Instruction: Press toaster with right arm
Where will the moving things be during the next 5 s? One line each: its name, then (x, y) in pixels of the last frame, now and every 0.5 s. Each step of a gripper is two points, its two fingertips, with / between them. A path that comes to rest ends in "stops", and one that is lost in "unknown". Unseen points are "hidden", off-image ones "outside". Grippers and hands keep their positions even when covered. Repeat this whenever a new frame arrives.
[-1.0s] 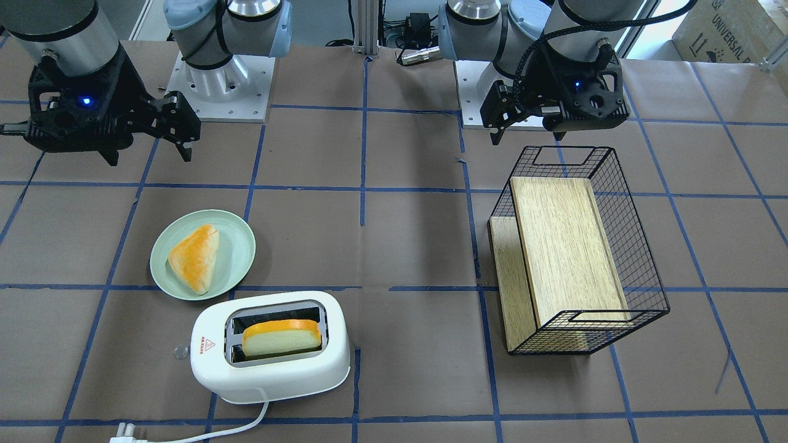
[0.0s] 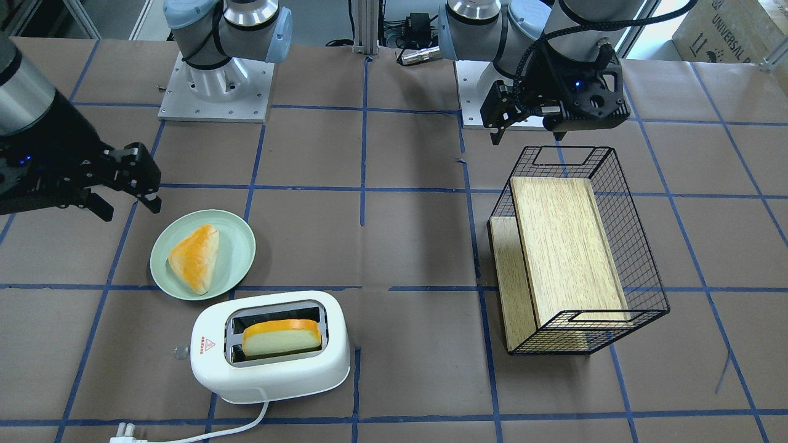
left gripper: (156, 212)/(108, 220) (159, 275)/(137, 283) (162, 322)/(159, 329) (169, 334)/(167, 340) (176, 347)/(174, 352) (181, 351)/(181, 356) (186, 353)/(186, 358) (187, 357)/(187, 362) (185, 362)/(185, 369) (180, 374)/(179, 382) (168, 346)/(166, 351)

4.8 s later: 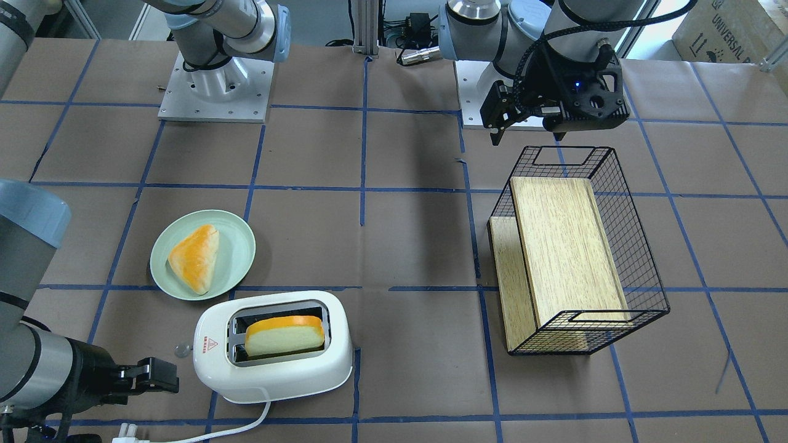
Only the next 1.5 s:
left gripper: (177, 380)/(176, 389) (158, 308)/(155, 310) (141, 236)/(134, 233) (168, 162)/(95, 169)

